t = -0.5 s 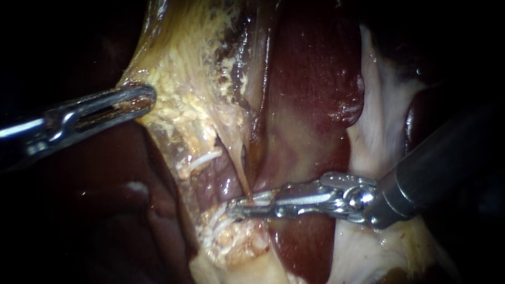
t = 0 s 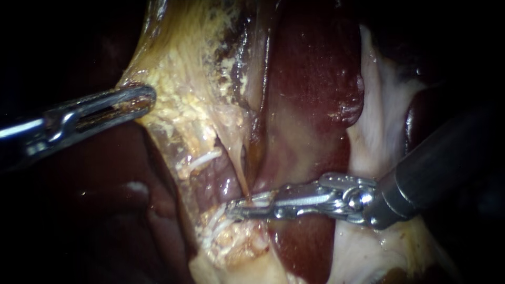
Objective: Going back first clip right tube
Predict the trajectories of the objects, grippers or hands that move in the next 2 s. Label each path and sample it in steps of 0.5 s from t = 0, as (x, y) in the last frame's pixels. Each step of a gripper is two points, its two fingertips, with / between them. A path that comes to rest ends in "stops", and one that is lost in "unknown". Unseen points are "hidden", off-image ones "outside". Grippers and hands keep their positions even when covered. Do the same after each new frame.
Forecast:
yellowish gallbladder tissue: (197, 79) (197, 79) (197, 79) (198, 79) (209, 82)
left gripper: (154, 92)/(151, 104) (154, 94)/(151, 106) (155, 94)/(151, 106) (156, 94)/(153, 106) (176, 100)/(172, 111)
right gripper: (229, 204)/(228, 214) (248, 181)/(240, 223) (263, 177)/(264, 225) (290, 152)/(292, 205) (303, 139)/(305, 194)

